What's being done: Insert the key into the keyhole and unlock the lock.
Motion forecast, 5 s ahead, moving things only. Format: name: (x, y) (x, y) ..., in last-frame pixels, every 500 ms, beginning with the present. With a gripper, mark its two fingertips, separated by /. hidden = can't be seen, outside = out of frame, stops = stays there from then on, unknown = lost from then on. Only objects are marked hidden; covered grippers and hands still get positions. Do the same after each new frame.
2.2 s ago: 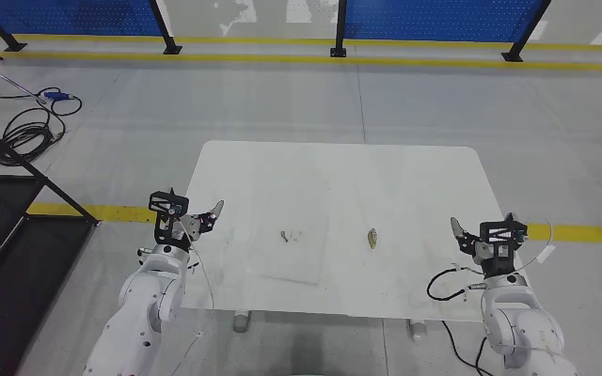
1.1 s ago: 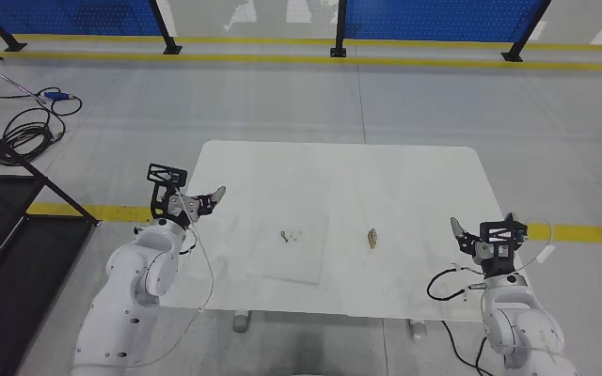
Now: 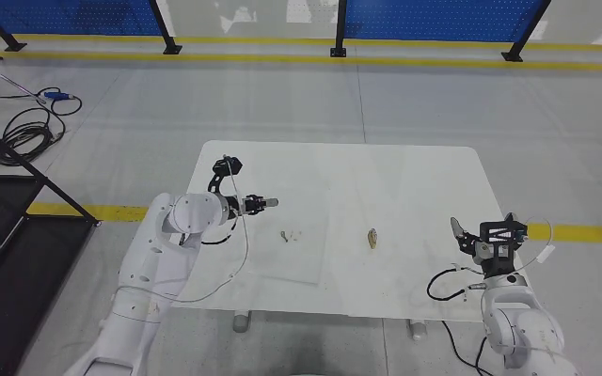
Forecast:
small silver key: (284, 236) (284, 236) (284, 236) (284, 236) (284, 236) (284, 236) (284, 236) (284, 236) (286, 237) (286, 230) (280, 217)
robot's left gripper: (240, 205)/(279, 201) (255, 226)/(296, 223) (254, 228)/(295, 225) (257, 236)/(297, 230) (270, 237)/(290, 234) (274, 235)/(291, 234) (279, 235)/(290, 234) (282, 234)/(285, 234) (284, 235)/(285, 235) (286, 230)/(286, 230) (277, 211)/(278, 211)

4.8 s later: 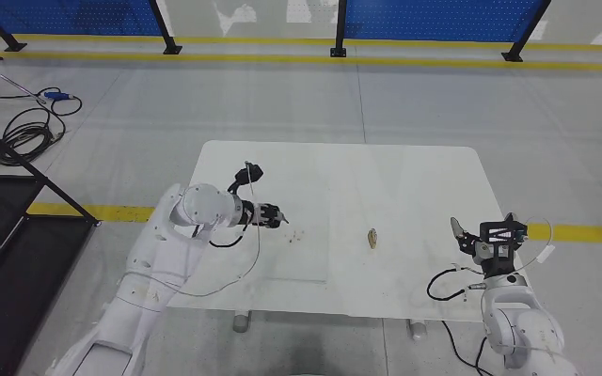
small silver key: (284, 219) (274, 213) stops
robot's left gripper: (283, 217)/(283, 217) (270, 213)/(270, 212) (266, 212)/(265, 211) stops
robot's right gripper: (448, 220)/(512, 217) (448, 220)/(512, 217) (448, 220)/(512, 217) (444, 217)/(509, 213) (404, 222)/(459, 208) (376, 232)/(424, 219) (359, 246)/(406, 234) (358, 245)/(405, 234) (350, 246)/(397, 234) (343, 244)/(389, 232) (356, 239)/(383, 232)

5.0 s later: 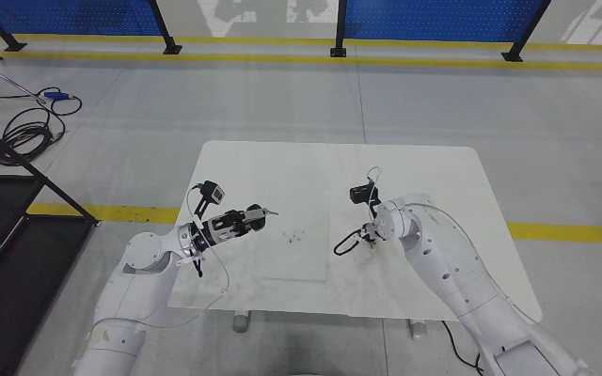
small silver key: (270, 212) (270, 212) (270, 212) (270, 212) (270, 212) (270, 212) (270, 212) (270, 212) (299, 218) (318, 221) (332, 223)
brass padlock: (373, 238) (373, 238) (374, 238) (380, 232) (383, 223) (383, 226) (383, 229) stops
robot's left gripper: (265, 211)/(265, 211) (265, 211)/(265, 211) (265, 211)/(265, 211) (265, 211)/(265, 211) (265, 211)/(265, 211) (265, 211)/(265, 211) (265, 211)/(265, 211) (265, 211)/(265, 211) (293, 218)/(293, 217) (325, 223)/(325, 223) (342, 226)/(342, 226)
robot's right gripper: (356, 239)/(383, 232) (363, 240)/(380, 235) (371, 240)/(372, 240) (374, 232)/(374, 233) (375, 223)/(375, 223) (377, 231)/(378, 232) (374, 229)/(374, 230) stops

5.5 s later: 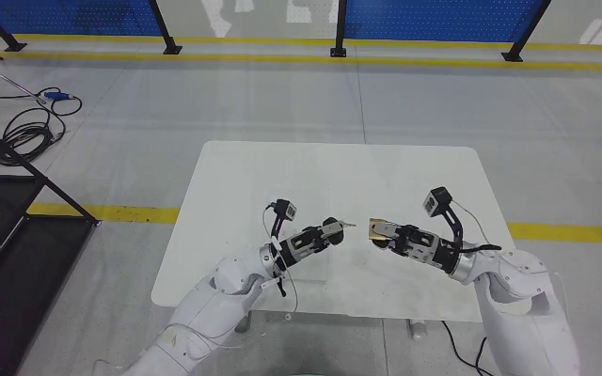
small silver key: (347, 225) (350, 225) (353, 226) (357, 227) (357, 227) (359, 229) stops
robot's left gripper: (342, 224)/(342, 224) (346, 225)/(346, 225) (348, 225)/(348, 225) (351, 227)/(351, 227) (351, 227)/(351, 227) (354, 229)/(354, 229) (356, 232)/(356, 232) (359, 234)/(359, 233) (359, 234)/(359, 234) (354, 235)/(347, 227) (349, 239)/(342, 226)

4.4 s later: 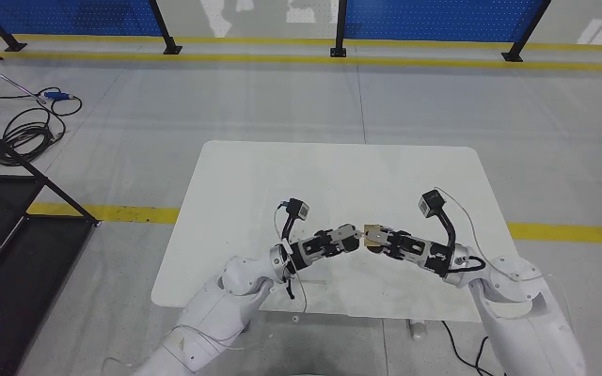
robot's left gripper: (356, 234)/(351, 227) (349, 239)/(342, 226) (348, 239)/(340, 232) (353, 235)/(352, 233) (355, 231)/(355, 229) (361, 231)/(361, 230) (364, 233)/(364, 233) (365, 231)/(365, 231) (363, 228)/(363, 228) (362, 230)/(362, 232) (360, 233)/(360, 233)

